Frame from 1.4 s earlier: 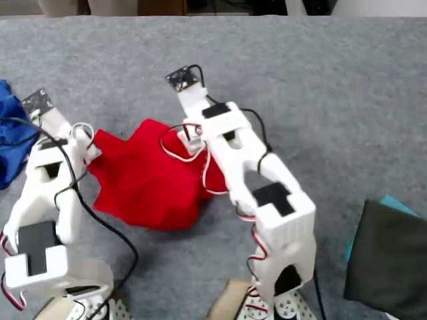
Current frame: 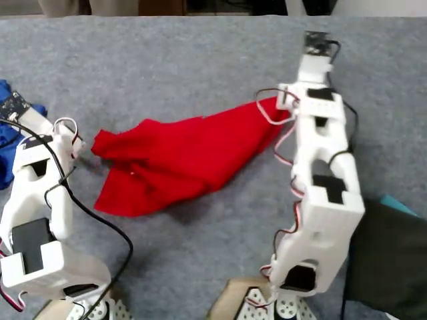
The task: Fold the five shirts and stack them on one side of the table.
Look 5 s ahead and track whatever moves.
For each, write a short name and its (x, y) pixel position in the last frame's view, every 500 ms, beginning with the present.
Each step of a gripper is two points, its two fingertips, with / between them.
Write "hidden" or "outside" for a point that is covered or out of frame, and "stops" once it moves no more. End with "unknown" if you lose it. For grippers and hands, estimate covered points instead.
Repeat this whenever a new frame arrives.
red t-shirt: (183, 157) (188, 154) (192, 151) (199, 145) (208, 136) (217, 127) (220, 125) (222, 125) (222, 125) (223, 132) (227, 139)
left gripper: (80, 155)/(75, 159) (79, 151)/(74, 155) (78, 147)/(73, 151) stops
right gripper: (291, 112)/(298, 112) (255, 109)/(266, 107) (220, 106)/(235, 102) (224, 108)/(239, 105) (254, 114)/(267, 112) (285, 119)/(295, 120) (253, 102)/(266, 100) (220, 107)/(236, 99) (225, 111)/(234, 107) (234, 116)/(240, 113) (263, 130)/(270, 127)

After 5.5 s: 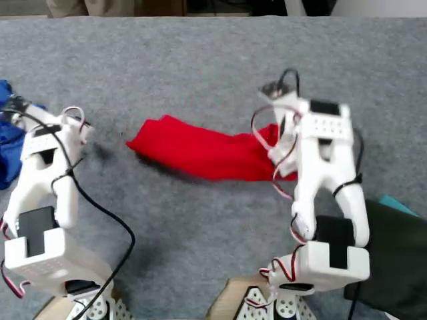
red t-shirt: (230, 149) (232, 157) (232, 164) (230, 168) (228, 170) (212, 187) (212, 187) (212, 184) (214, 174) (215, 165) (215, 165)
left gripper: (84, 145)/(77, 149) (146, 138)/(132, 141) (170, 161)/(158, 162) (156, 181)/(150, 180) (137, 202)/(131, 200) (127, 228)/(121, 225) (125, 233)/(118, 229) (127, 226)/(119, 222) (138, 184)/(125, 182) (148, 146)/(132, 145) (156, 146)/(139, 145)
right gripper: (283, 173)/(290, 171) (279, 201)/(286, 199) (281, 212)/(287, 212) (286, 209)/(292, 211) (286, 209)/(292, 211) (286, 209)/(292, 211) (286, 209)/(292, 211) (286, 208)/(292, 210) (287, 204)/(293, 205) (288, 200)/(294, 201) (288, 200)/(294, 201)

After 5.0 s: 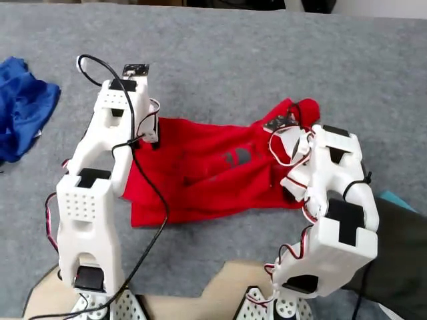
red t-shirt: (215, 165) (216, 158) (218, 145) (224, 142) (227, 144) (229, 145) (229, 147) (231, 151) (240, 156) (248, 159) (248, 159)
left gripper: (156, 148)/(139, 147) (153, 120)/(147, 120) (157, 93)/(151, 93) (163, 90)/(152, 92) (149, 112)/(133, 115) (117, 148)/(106, 151) (92, 184)/(85, 185) (94, 209)/(86, 209) (98, 205)/(91, 205) (102, 202)/(95, 202) (103, 201)/(95, 201)
right gripper: (288, 200)/(294, 201) (288, 200)/(294, 201) (288, 200)/(294, 201) (288, 200)/(294, 201) (288, 200)/(294, 201) (288, 199)/(294, 200) (290, 197)/(296, 199) (304, 190)/(311, 191) (331, 179)/(339, 181) (358, 167)/(368, 171) (373, 171)/(383, 175)

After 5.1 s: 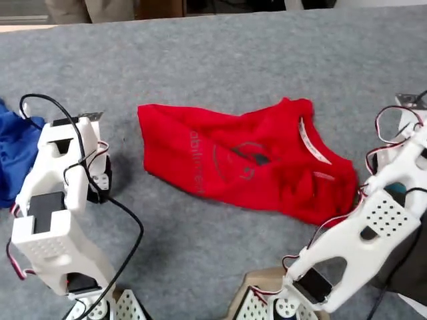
red t-shirt: (248, 159) (268, 171) stops
left gripper: (103, 201)/(95, 201) (116, 197)/(109, 197) (114, 200)/(107, 199) (110, 205)/(103, 204) (109, 213)/(102, 212) (122, 190)/(99, 192) (146, 184)/(120, 186) (159, 179)/(133, 180) (169, 173)/(143, 172) (169, 170)/(151, 168) (151, 150)/(142, 150)
right gripper: (375, 173)/(386, 177) (399, 193)/(408, 197) (400, 190)/(410, 194) (403, 184)/(412, 188) (403, 176)/(413, 180) (397, 148)/(409, 153) (321, 138)/(336, 141) (310, 129)/(326, 133) (320, 118)/(336, 124) (327, 113)/(342, 119) (328, 114)/(343, 121)

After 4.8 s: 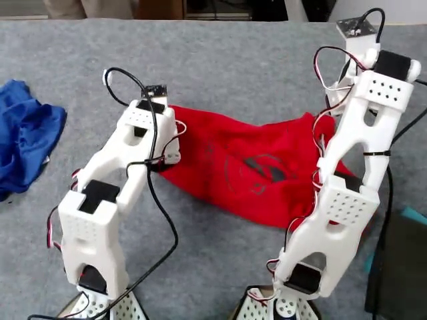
red t-shirt: (268, 171) (268, 171) (268, 171) (267, 171) (265, 170) (263, 169) (257, 159) (264, 141) (270, 128) (271, 125) (270, 124)
left gripper: (161, 170)/(152, 169) (135, 120)/(127, 123) (143, 139)/(135, 141) (151, 159)/(143, 159) (150, 159)/(142, 160) (149, 159)/(141, 160) (149, 159)/(141, 160) (153, 156)/(136, 159) (180, 155)/(157, 156) (202, 136)/(180, 139) (224, 113)/(203, 118)
right gripper: (328, 113)/(343, 120) (328, 115)/(343, 121) (304, 149)/(316, 151) (280, 183)/(288, 181) (299, 178)/(306, 177) (295, 188)/(302, 187) (272, 160)/(279, 159) (298, 116)/(304, 116) (300, 113)/(306, 113) stops

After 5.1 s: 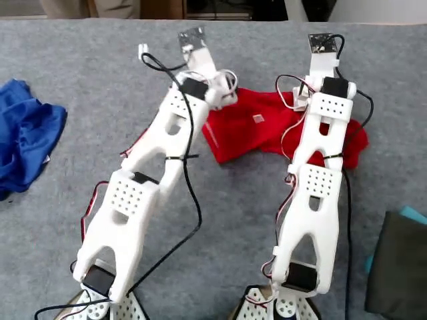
red t-shirt: (270, 124) (270, 124) (270, 124) (269, 123) (269, 123) (269, 123) (268, 122) (264, 119) (251, 121) (243, 133) (238, 141)
left gripper: (228, 109)/(208, 113) (224, 103)/(204, 109) (235, 124)/(213, 125) (225, 124)/(212, 125) (225, 125)/(218, 127) (225, 127)/(219, 129) (224, 122)/(217, 123) (210, 107)/(204, 108) (184, 104)/(177, 104) (164, 138)/(158, 136) (155, 167)/(149, 166)
right gripper: (300, 112)/(307, 113) (300, 112)/(307, 113) (300, 112)/(307, 113) (300, 112)/(307, 113) (300, 112)/(307, 113) (300, 112)/(307, 113) (300, 112)/(308, 113) (302, 111)/(312, 112) (320, 102)/(335, 106) (331, 115)/(346, 120) (299, 145)/(310, 145)

